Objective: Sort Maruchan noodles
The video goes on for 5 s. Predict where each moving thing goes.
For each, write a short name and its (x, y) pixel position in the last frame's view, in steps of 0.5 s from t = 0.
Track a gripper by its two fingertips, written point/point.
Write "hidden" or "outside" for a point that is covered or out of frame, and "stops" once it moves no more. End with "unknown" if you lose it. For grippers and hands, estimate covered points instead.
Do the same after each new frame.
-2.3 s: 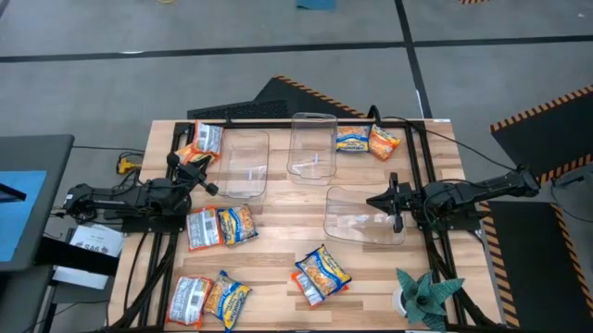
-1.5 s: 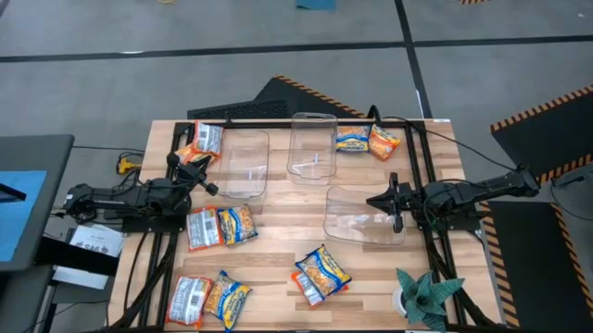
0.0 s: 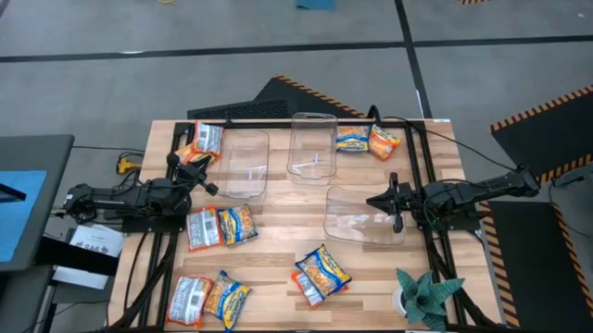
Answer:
robot's left gripper: (211, 156)/(211, 156) (218, 151)/(218, 151) (200, 120)/(200, 120) (205, 128)/(205, 128) (211, 140)/(215, 141) (200, 142)/(207, 142) (196, 145)/(203, 145) (196, 145)/(203, 146) (194, 148)/(199, 148) (202, 142)/(202, 142) (204, 132)/(204, 132)

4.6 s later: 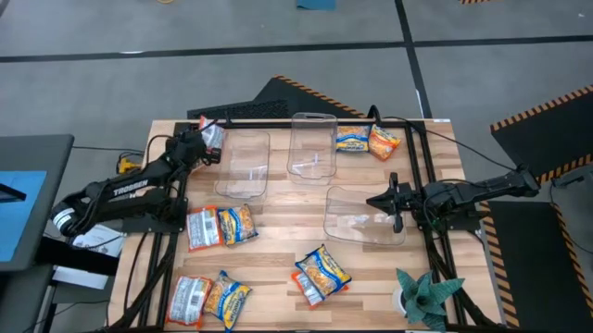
orange noodle packet with white label: (210, 135) (203, 149) (206, 155) (208, 156) (207, 156) (206, 155) (208, 141) (228, 144) (246, 164) (244, 173) (242, 179)
robot's left gripper: (203, 141)/(203, 141) (205, 129)/(205, 129) (211, 135)/(211, 135) (203, 144)/(212, 148) (201, 153)/(212, 158) (205, 152)/(205, 152) (197, 136)/(197, 136) (233, 148)/(233, 148) (245, 169)/(245, 169) (240, 175)/(242, 180) (217, 138)/(226, 146)

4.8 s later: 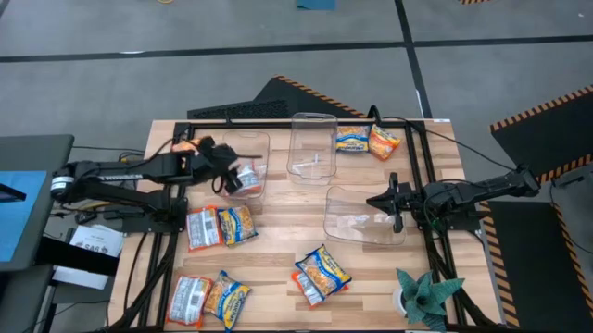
orange noodle packet with printed front: (190, 151) hidden (190, 151) (191, 151) (193, 150) (197, 151) (201, 152) stops
robot's left gripper: (233, 152)/(239, 161) (198, 144)/(208, 149) (180, 155)/(191, 156) (180, 162)/(190, 161) (184, 163)/(186, 163) (188, 153)/(188, 153) (190, 146)/(190, 146) (186, 153)/(194, 153) (185, 154)/(196, 152) (189, 152)/(199, 151) (193, 154)/(194, 154)

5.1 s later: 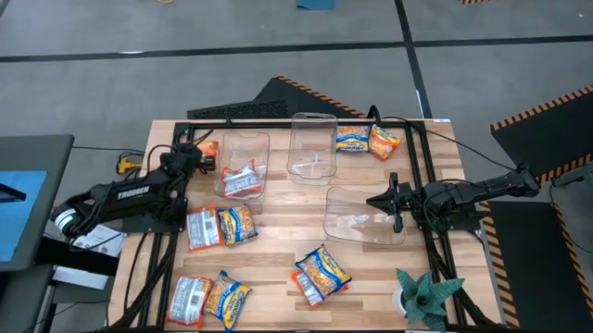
orange noodle packet with printed front: (201, 154) (205, 152) (206, 152) (206, 152) (208, 151) (209, 151) stops
robot's left gripper: (195, 153)/(195, 153) (199, 138)/(199, 138) (200, 144)/(200, 144) (215, 159)/(217, 161) (211, 156)/(218, 162) (206, 157)/(214, 163) (207, 158)/(215, 163) (211, 154)/(219, 159) (206, 149)/(215, 154) (207, 151)/(215, 156) (210, 151)/(211, 151)

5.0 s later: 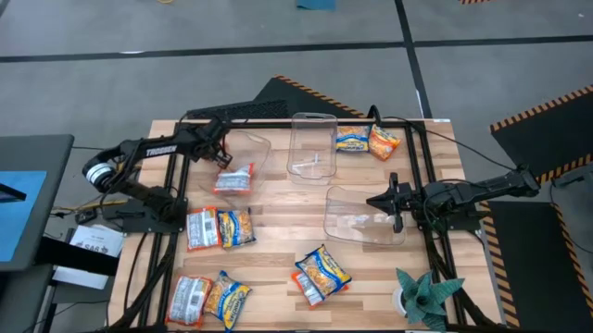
orange noodle packet with printed front: (213, 150) (211, 149) (212, 149) (212, 149) (212, 149) (214, 148) (214, 147) (213, 143) (221, 136) (233, 154) (240, 166)
robot's left gripper: (210, 151)/(211, 151) (207, 140)/(207, 140) (209, 137)/(209, 137) (210, 139)/(217, 143) (208, 140)/(218, 143) (208, 144)/(216, 146) (212, 147)/(212, 147) (217, 140)/(217, 140) (216, 126)/(216, 126) (233, 143)/(233, 143) (243, 153)/(243, 153)

